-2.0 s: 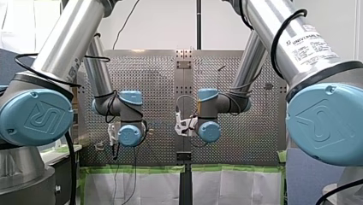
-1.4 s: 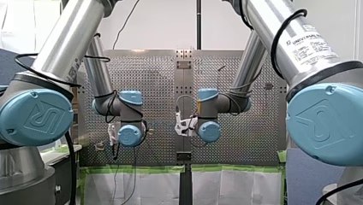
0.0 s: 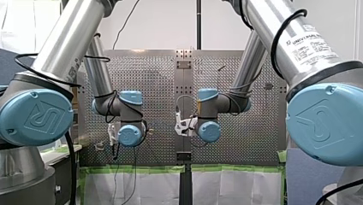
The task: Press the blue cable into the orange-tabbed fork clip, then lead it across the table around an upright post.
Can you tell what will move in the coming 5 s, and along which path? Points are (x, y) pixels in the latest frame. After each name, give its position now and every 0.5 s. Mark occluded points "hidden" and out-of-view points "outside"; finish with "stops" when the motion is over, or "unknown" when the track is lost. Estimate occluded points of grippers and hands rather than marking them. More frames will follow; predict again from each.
blue cable: (135, 158) (135, 158) (135, 158) (135, 158) (135, 159) (134, 161) (133, 164) (131, 163) (131, 162) (128, 162) (127, 163)
robot's left gripper: (143, 125) (143, 125) (143, 125) (143, 125) (143, 125) (142, 127) (139, 138) (139, 139) (137, 130) (132, 138) (127, 144)
robot's right gripper: (195, 121) (195, 121) (195, 121) (195, 121) (197, 134) (197, 135) (197, 135) (205, 137) (204, 138) (196, 133) (189, 133)

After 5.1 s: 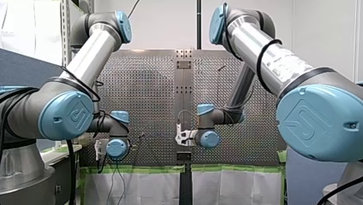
blue cable: (126, 163) (126, 162) (126, 162) (126, 162) (127, 161) (128, 161) (129, 160) (131, 159) stops
robot's right gripper: (188, 135) (186, 145) (187, 144) (187, 142) (188, 141) (191, 139) (196, 136) (197, 133) stops

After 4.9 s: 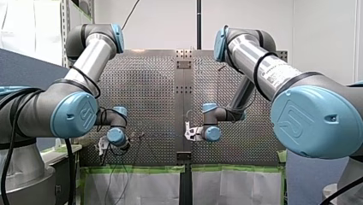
robot's left gripper: (126, 145) (127, 149) (131, 143) (137, 142) (136, 140) (137, 140) (142, 139) (149, 135) (155, 134) (154, 132) (151, 132)

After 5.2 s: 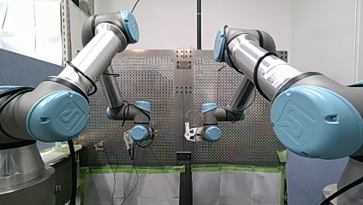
blue cable: (136, 157) (136, 157) (136, 157) (136, 156) (137, 155) (138, 154) (137, 150) (137, 146) (138, 144) (140, 143) (142, 141)
robot's left gripper: (151, 133) (150, 134) (150, 134) (150, 134) (156, 131) (168, 115) (168, 102) (170, 86) (172, 77) (174, 72) (178, 62)
robot's right gripper: (198, 133) (198, 133) (197, 133) (197, 133) (198, 130) (198, 114) (198, 98) (199, 81) (200, 70) (203, 60) (209, 58)

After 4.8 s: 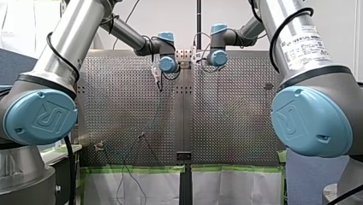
blue cable: (141, 142) (143, 139) (142, 136) (144, 133) (145, 132) (147, 130) (149, 129) (151, 127) (153, 125) (157, 122) (161, 118)
robot's left gripper: (177, 67) (180, 57) (184, 54) (191, 53) (201, 56) (205, 67) (205, 71) (202, 73) (199, 76) (195, 77) (194, 77)
robot's right gripper: (206, 58) (214, 53) (223, 50) (232, 52) (240, 54) (246, 58) (244, 71) (243, 83) (242, 90) (243, 102) (247, 112)

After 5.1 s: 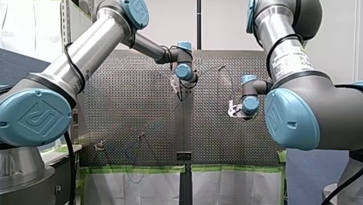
blue cable: (162, 118) (167, 115) (172, 111) (176, 108) (179, 105) (182, 102) (183, 101) (184, 100) stops
robot's left gripper: (194, 77) (194, 78) (194, 78) (193, 78) (193, 78) (193, 78) (192, 78) (192, 82) (190, 86) (190, 80) (198, 69)
robot's right gripper: (247, 115) (252, 125) (260, 140) (265, 144) (268, 149) (268, 150) (268, 152) (268, 155) stops

